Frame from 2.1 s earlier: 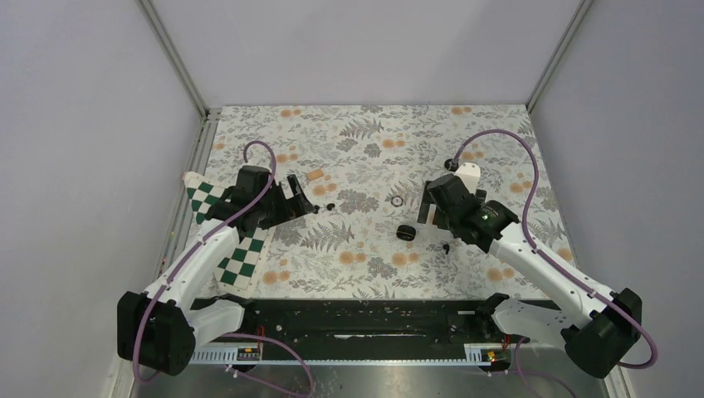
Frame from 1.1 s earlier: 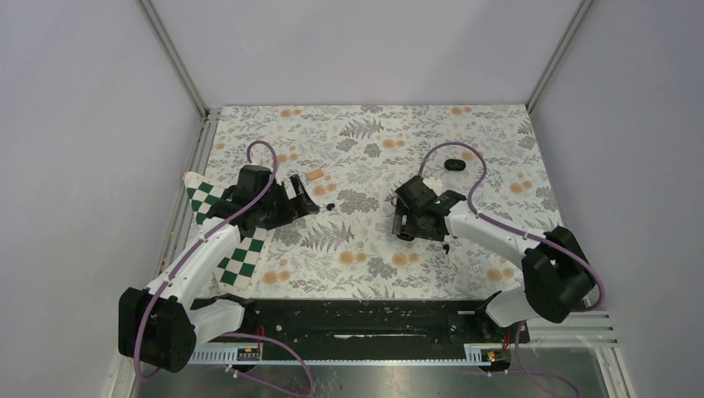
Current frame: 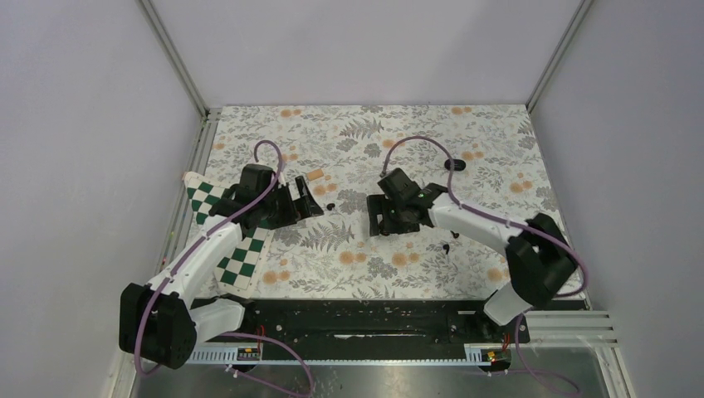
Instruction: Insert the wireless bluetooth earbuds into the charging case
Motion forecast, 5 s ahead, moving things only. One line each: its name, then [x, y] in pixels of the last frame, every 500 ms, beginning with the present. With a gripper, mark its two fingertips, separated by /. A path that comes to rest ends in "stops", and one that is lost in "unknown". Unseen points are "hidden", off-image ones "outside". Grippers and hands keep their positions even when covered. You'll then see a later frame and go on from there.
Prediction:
black earbud charging case: hidden [388, 227] [387, 229] [387, 228] [386, 226] [388, 233] [388, 241] [385, 240] [384, 238] [381, 235] [369, 229]
robot's left gripper: [297, 221]/[322, 212] [309, 221]/[334, 214] [309, 221]/[334, 214] [309, 220]/[334, 213] [309, 219]/[334, 212] [309, 221]/[334, 213] [313, 221]/[337, 213] [315, 221]/[338, 212] [320, 224]/[343, 213] [321, 224]/[343, 213] [342, 223]/[355, 213]
robot's right gripper: [371, 234]/[397, 231] [376, 230]/[404, 226] [363, 237]/[390, 239] [353, 223]/[379, 221] [358, 220]/[384, 213] [371, 242]/[398, 237] [381, 244]/[402, 242] [381, 239]/[392, 238] [375, 240]/[396, 239] [378, 239]/[392, 239] [364, 236]/[375, 235]

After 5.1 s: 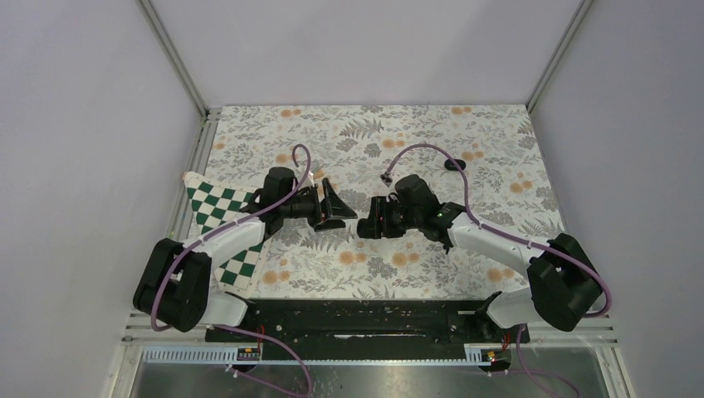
black earbud charging case: [365, 228] [362, 228] [364, 228] [368, 192] [363, 189] [363, 189] [363, 189] [363, 189] [365, 196] [370, 220] [361, 225]
robot's left gripper: [346, 224]/[357, 215] [355, 232]/[363, 224] [360, 230]/[363, 227] [330, 218]/[342, 208] [318, 216]/[335, 203] [317, 220]/[334, 208] [318, 221]/[335, 208] [318, 221]/[335, 209] [316, 222]/[336, 208] [323, 214]/[339, 199] [346, 224]/[359, 212]
robot's right gripper: [360, 235]/[371, 234] [358, 235]/[368, 233] [359, 233]/[369, 231] [377, 221]/[403, 223] [356, 190]/[383, 189] [353, 182]/[379, 181] [356, 187]/[377, 191] [356, 191]/[374, 195] [357, 192]/[371, 195] [364, 219]/[378, 219] [354, 230]/[366, 228]

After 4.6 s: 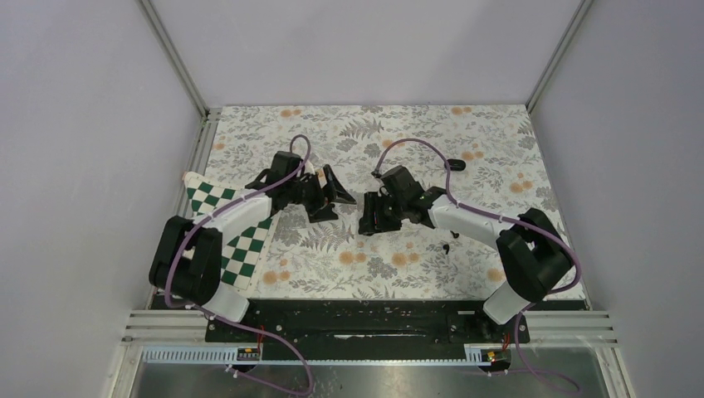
black earbud charging case: [366, 228] [360, 224] [360, 223] [360, 222] [365, 204] [367, 195] [367, 193] stops
robot's left gripper: [338, 216]/[354, 201] [350, 224]/[361, 213] [359, 223]/[362, 220] [359, 225]/[362, 221] [364, 199]/[366, 196] [366, 192]/[367, 189] [367, 190]/[368, 187] [365, 193]/[368, 184] [359, 194]/[364, 186] stops
robot's right gripper: [360, 231]/[373, 230] [354, 231]/[366, 229] [353, 230]/[365, 228] [349, 219]/[369, 218] [368, 207]/[373, 216] [368, 196]/[367, 203] [369, 193]/[368, 198] stops

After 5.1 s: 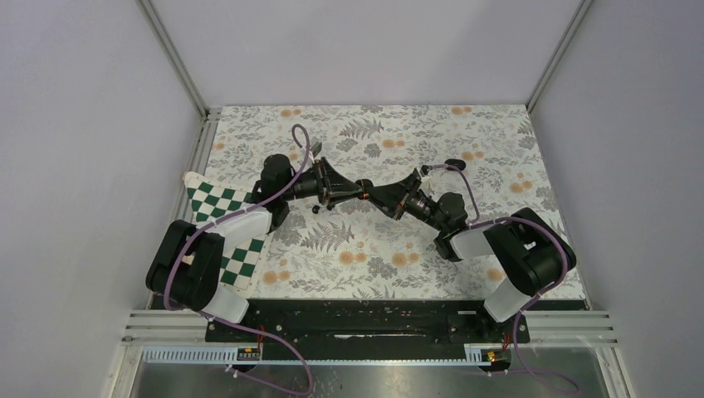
black earbud charging case: [364, 189] [360, 184] [356, 179] [349, 183] [332, 191] [342, 209] [353, 212] [361, 224] [364, 222] stops
robot's left gripper: [361, 192]/[362, 188] [357, 178]/[356, 175] [353, 178]/[351, 175] [347, 186]/[346, 183] [327, 197]/[330, 195] [338, 209]/[341, 207] [349, 212]/[351, 211] [358, 224]/[359, 222] [361, 222]/[363, 221] [362, 222]/[364, 220] [366, 219]/[368, 217]
robot's right gripper: [367, 190]/[366, 194] [363, 177]/[361, 181] [362, 173]/[357, 187] [366, 180]/[366, 200] [404, 204]/[427, 215] [455, 241]/[468, 248] [446, 246]/[457, 251] [445, 243]/[452, 246] [444, 243]/[454, 248] [445, 248]/[454, 252] [443, 240]/[449, 242]

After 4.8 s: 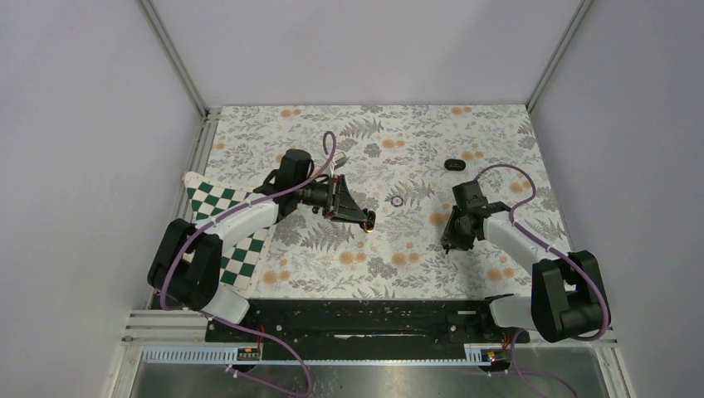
black earbud charging case: [368, 220] [370, 219] [370, 219] [370, 219] [371, 219] [377, 212] [380, 208] [381, 208] [378, 216] [373, 225] [375, 227]
black wireless earbud: [445, 248] [445, 248] [445, 248] [445, 248] [445, 244] [422, 216] [400, 202] [396, 199] [397, 218] [396, 226] [398, 228]
robot's left gripper: [365, 220]/[367, 218] [366, 219]/[368, 217] [366, 219]/[368, 218] [366, 220]/[368, 218] [367, 219]/[369, 217] [374, 208]/[376, 205] [377, 207]/[378, 203] [377, 207]/[379, 203] [377, 215]/[380, 212] [368, 228]/[370, 227] [372, 227]/[375, 225]
robot's right gripper: [444, 243]/[451, 246] [444, 239]/[453, 243] [443, 243]/[452, 247] [444, 245]/[449, 247] [445, 240]/[449, 242] [422, 204]/[427, 205] [397, 194]/[401, 194] [396, 189]/[399, 189] [396, 206]/[400, 207] [401, 215]/[405, 214] [399, 228]/[402, 225]

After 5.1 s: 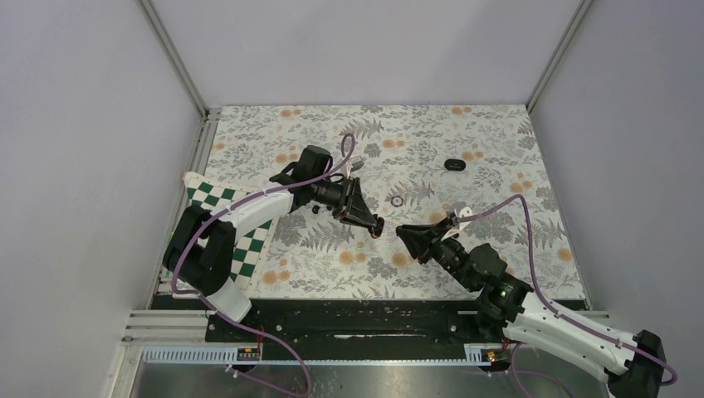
black wireless earbud: [398, 230] [383, 225] [382, 224] hidden hidden hidden hidden hidden hidden hidden hidden
robot's right gripper: [397, 229]/[400, 226] [386, 225]/[390, 221] [381, 220]/[385, 217] [385, 220]/[389, 217] [383, 222]/[387, 218] [388, 219]/[392, 216] [388, 218]/[392, 214] [383, 219]/[387, 215] [388, 221]/[392, 217] [384, 212]/[388, 208] [383, 213]/[387, 209]

